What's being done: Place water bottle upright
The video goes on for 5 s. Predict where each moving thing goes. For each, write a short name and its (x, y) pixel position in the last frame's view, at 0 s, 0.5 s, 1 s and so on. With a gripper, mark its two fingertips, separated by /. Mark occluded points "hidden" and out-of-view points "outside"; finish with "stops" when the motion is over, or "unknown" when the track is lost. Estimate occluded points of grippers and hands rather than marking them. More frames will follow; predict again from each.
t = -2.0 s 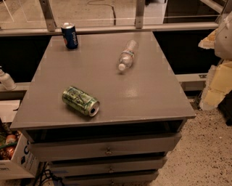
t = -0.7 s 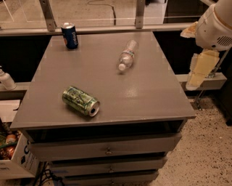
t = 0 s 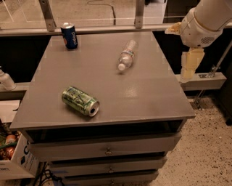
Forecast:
robot gripper with yellow fingers: (165, 32)/(184, 81) (162, 31)/(182, 79) (153, 31)/(175, 75) (143, 32)/(168, 72) (133, 33)/(162, 68) (127, 36)/(159, 66) (119, 40)/(154, 65) (113, 44)/(150, 64) (108, 47)/(145, 65) (104, 51)/(139, 67) (110, 55)/(133, 65)

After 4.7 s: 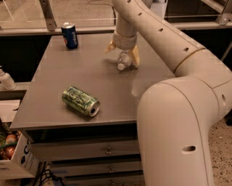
clear plastic water bottle: (127, 55) (125, 55) (122, 54) (126, 49) (128, 44) (128, 39) (123, 35) (118, 33) (114, 32) (115, 40) (117, 49)
robot gripper with yellow fingers: (104, 52)/(137, 67) (112, 57)/(131, 65) (112, 57)/(125, 63) (115, 51)/(128, 59) (117, 44)/(129, 54) (116, 36)/(126, 49) (112, 30)/(119, 45) (109, 26)/(113, 41) (106, 25)/(107, 38) (110, 34)/(109, 44) (113, 42)/(112, 52)

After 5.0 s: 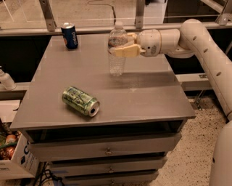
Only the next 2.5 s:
clear plastic water bottle: (117, 49) (119, 53) stops
robot gripper with yellow fingers: (113, 42)/(112, 52) (114, 45)/(113, 56) (115, 46)/(114, 57) (116, 47)/(114, 58) (116, 47)/(115, 58) (115, 44)/(118, 66)

